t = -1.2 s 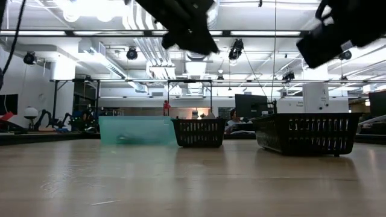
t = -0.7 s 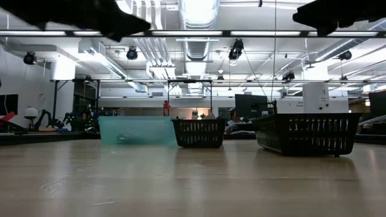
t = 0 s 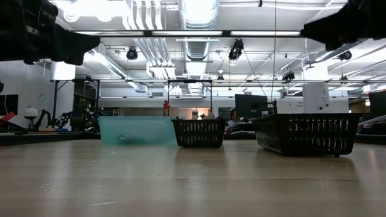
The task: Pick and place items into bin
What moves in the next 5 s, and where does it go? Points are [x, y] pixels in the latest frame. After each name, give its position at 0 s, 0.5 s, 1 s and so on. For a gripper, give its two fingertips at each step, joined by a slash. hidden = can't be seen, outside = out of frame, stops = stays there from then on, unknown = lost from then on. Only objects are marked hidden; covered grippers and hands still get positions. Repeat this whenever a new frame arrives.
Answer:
robot's left gripper: [101, 46]/[101, 46] [96, 50]/[96, 50] [94, 56]/[93, 56] [94, 55]/[93, 55] [95, 58]/[95, 58] stops
robot's right gripper: [302, 26]/[299, 31] [310, 27]/[310, 27] [298, 41]/[298, 41] [294, 55]/[294, 55] [294, 67]/[294, 67] [298, 60]/[298, 60] stops

